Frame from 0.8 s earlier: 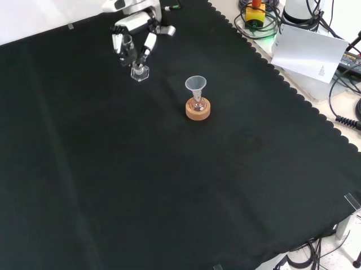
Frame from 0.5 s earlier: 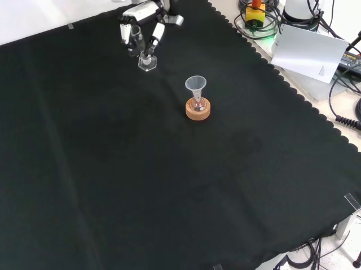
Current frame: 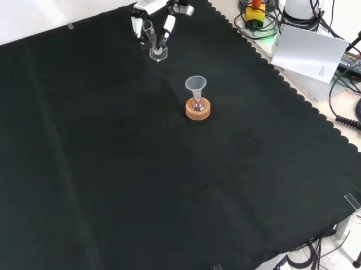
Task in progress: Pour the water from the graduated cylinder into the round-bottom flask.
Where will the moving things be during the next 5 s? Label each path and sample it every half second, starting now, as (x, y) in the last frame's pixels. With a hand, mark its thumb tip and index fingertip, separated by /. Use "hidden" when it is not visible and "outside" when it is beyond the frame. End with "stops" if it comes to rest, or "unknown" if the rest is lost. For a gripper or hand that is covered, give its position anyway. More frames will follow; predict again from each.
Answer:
clear graduated cylinder: (153, 40) (173, 41) (184, 43) (189, 46) (191, 50) (192, 52) (194, 54) (194, 54) (195, 54) stops
white robot hand: (159, 45)/(144, 46) (181, 45)/(167, 47) (192, 50)/(178, 52) (197, 54)/(183, 59) (199, 57)/(185, 63) (200, 59)/(186, 66) (202, 60)/(187, 67) (202, 59)/(187, 67) stops

